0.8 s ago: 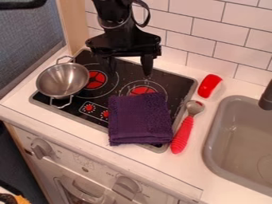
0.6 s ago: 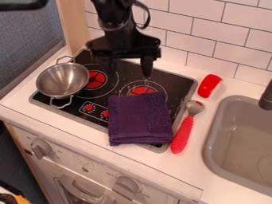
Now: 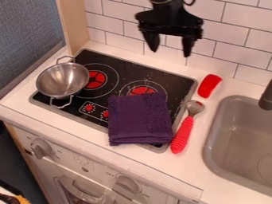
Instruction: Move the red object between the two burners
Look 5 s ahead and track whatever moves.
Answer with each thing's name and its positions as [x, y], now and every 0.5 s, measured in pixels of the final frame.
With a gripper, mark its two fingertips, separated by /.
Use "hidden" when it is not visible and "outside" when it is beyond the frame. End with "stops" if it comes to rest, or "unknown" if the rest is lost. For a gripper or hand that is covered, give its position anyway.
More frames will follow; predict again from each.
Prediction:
red and white toy sushi: [210, 86] [210, 87] [212, 87] [216, 86] [220, 73] [203, 46] [162, 49] [138, 60] [122, 67] [116, 69] [118, 69]
black robot gripper: [154, 52]/[187, 57] [187, 66]/[216, 74] [197, 82]/[222, 91] [205, 86]/[227, 95] [209, 75]/[230, 83] [191, 50]/[214, 55] [151, 51]/[173, 56] [129, 62]/[150, 66] [113, 69]/[134, 72] [106, 71]/[128, 75] [105, 67]/[129, 71]

